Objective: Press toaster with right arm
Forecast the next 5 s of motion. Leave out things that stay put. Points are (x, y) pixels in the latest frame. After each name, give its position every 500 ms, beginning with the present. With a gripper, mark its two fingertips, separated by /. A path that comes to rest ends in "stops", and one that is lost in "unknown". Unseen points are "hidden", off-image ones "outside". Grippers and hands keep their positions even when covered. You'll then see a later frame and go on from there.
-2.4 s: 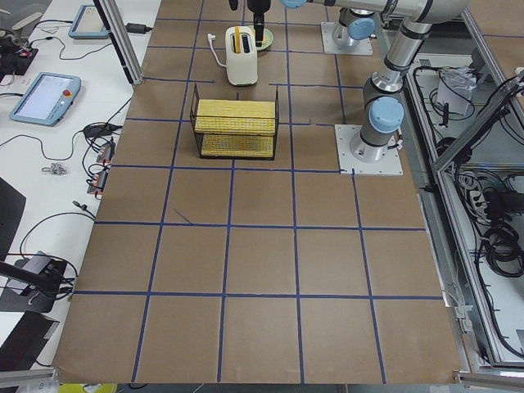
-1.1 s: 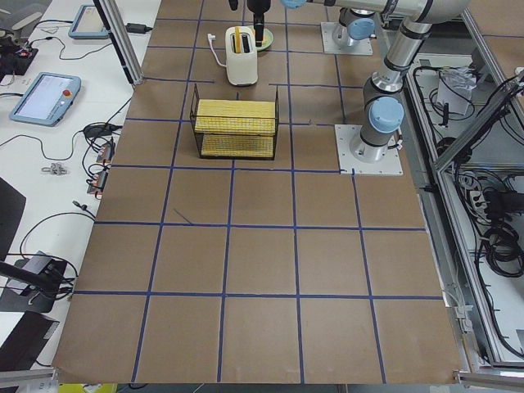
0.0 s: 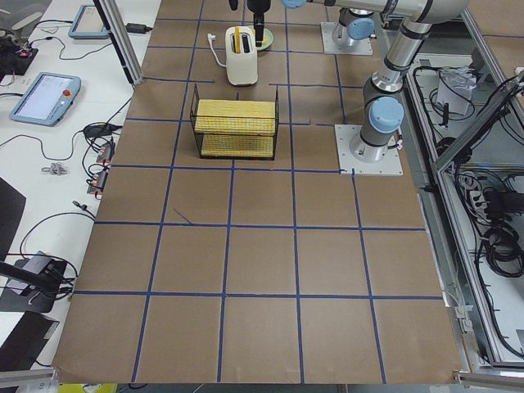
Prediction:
left gripper: outside outside outside (235, 28)/(237, 28) (236, 32)/(238, 32) (237, 36)/(239, 36) (237, 38)/(240, 38) (236, 39)/(239, 39) (235, 40)/(237, 40) (234, 35)/(236, 35) (233, 31)/(235, 31)

